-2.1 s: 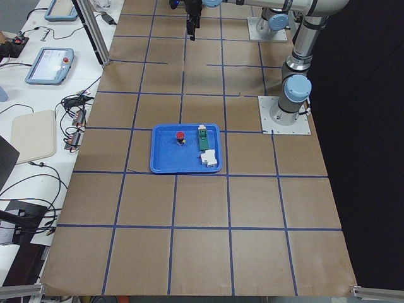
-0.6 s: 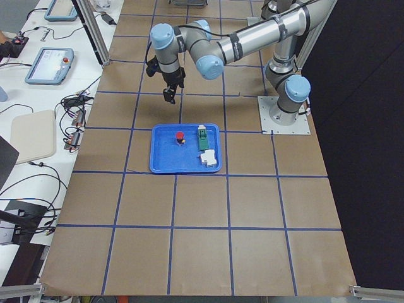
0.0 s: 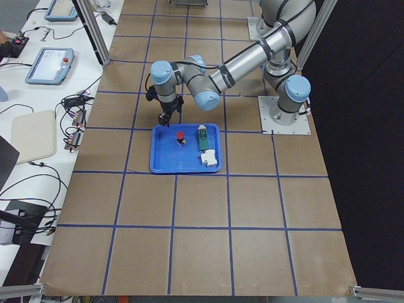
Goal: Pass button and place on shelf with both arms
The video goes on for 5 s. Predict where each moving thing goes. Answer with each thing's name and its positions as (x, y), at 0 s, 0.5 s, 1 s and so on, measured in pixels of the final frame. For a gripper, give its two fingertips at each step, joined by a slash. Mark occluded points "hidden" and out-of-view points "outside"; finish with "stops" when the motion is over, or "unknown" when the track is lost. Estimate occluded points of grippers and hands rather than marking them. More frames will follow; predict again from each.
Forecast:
red push button: (181, 138) (181, 138) (181, 137) (181, 122) (182, 107) hidden hidden hidden hidden hidden hidden
robot's left gripper: (170, 129)/(180, 116) (175, 141)/(186, 127) (176, 140)/(185, 129) (176, 137)/(181, 131) (180, 108)/(183, 102) (187, 74)/(187, 66) (189, 38)/(189, 30) (192, 12)/(191, 4) outside outside outside

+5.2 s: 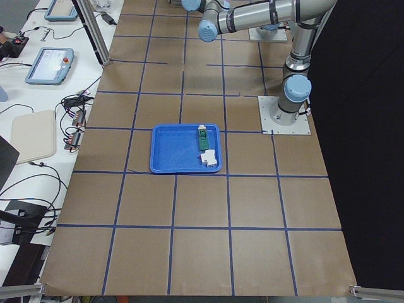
robot's left gripper: outside outside outside outside outside outside outside outside outside (187, 9)/outside (185, 31)/(187, 17)

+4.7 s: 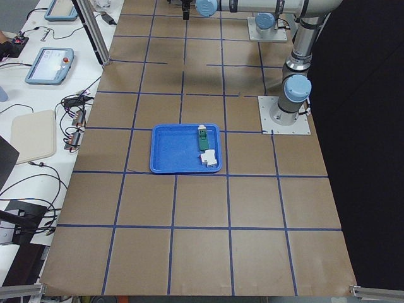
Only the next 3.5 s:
robot's left gripper: (185, 19)/(185, 1) (185, 36)/(188, 24) (184, 41)/(188, 29) (188, 42)/(192, 30) stops

